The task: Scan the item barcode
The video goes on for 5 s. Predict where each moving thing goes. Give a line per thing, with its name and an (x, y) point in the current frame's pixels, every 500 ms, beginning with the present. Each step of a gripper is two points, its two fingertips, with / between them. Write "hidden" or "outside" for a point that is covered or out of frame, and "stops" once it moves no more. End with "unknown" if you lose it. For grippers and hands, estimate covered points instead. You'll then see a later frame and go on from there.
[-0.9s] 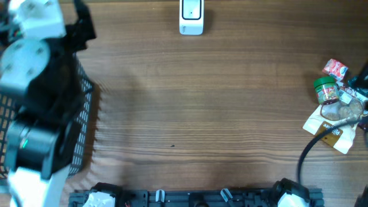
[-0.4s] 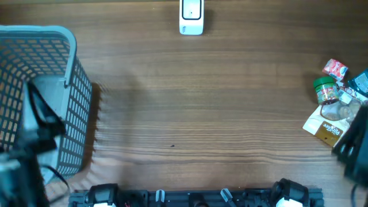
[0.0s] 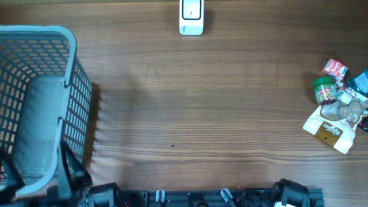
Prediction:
robot's left gripper: (0, 146)/(57, 136) (6, 174)/(70, 169) (7, 178)/(75, 178) (41, 158)/(93, 157) (41, 158)/(93, 157) (47, 157)/(97, 157) (44, 154)/(92, 150) (72, 107)/(108, 105) (85, 106)/(117, 104) (90, 111)/(120, 108) (90, 111)/(120, 108)
robot's right gripper: outside outside outside (291, 102)/(336, 97) (279, 102)/(311, 102) (281, 105)/(310, 108) stops

